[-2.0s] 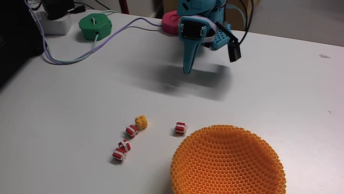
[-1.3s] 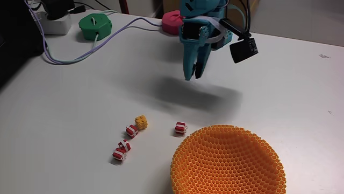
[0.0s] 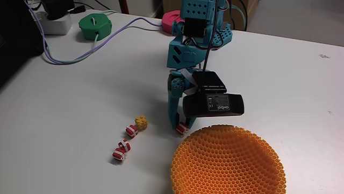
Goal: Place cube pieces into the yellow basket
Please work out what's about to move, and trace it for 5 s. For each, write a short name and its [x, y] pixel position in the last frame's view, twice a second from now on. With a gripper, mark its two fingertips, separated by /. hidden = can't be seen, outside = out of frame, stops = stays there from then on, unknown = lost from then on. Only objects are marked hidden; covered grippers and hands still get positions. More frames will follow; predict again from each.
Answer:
red and white cube: [182, 129] [197, 124] hidden hidden hidden hidden hidden hidden hidden hidden hidden
yellow cube: [141, 122] [141, 122] [141, 122] [141, 122] [140, 122] [140, 122] [161, 125] [189, 129] [242, 190] [225, 179] [225, 179]
teal gripper: [175, 129]/[188, 130] [187, 125]/[202, 126] [173, 118]/[203, 121] [156, 117]/[189, 122] [141, 120]/[169, 127] [126, 123]/[149, 132] [147, 131]/[168, 137] [177, 139]/[197, 142] [168, 137]/[214, 144] [120, 107]/[149, 119] [119, 127]/[144, 139]

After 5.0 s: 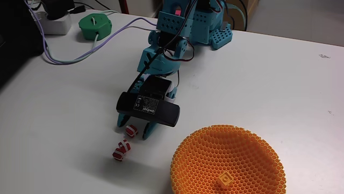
red and white cube: [132, 131] [135, 130] [217, 147] [239, 186] [233, 187] stops
red and white cube: [124, 146] [124, 146] [124, 146] [124, 146] [124, 146] [124, 146] [130, 151] [196, 151] [211, 177] [218, 187] [218, 187]
teal gripper: [119, 127]/[144, 139] [128, 131]/[141, 136] [206, 153]/[225, 153] [152, 140]/[196, 147] [117, 120]/[147, 133] [119, 138]/[146, 151] [126, 150]/[137, 155] [186, 150]/[202, 152] [182, 150]/[227, 157] [81, 113]/[120, 130] [111, 144]/[140, 158]

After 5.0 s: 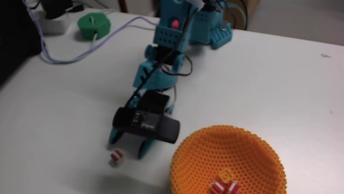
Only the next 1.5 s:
red and white cube: [118, 157] [127, 159] [161, 161] [214, 165]
teal gripper: [111, 144]/[140, 158] [119, 157]/[137, 165] [151, 165]/[169, 168] [199, 168]/[225, 168]

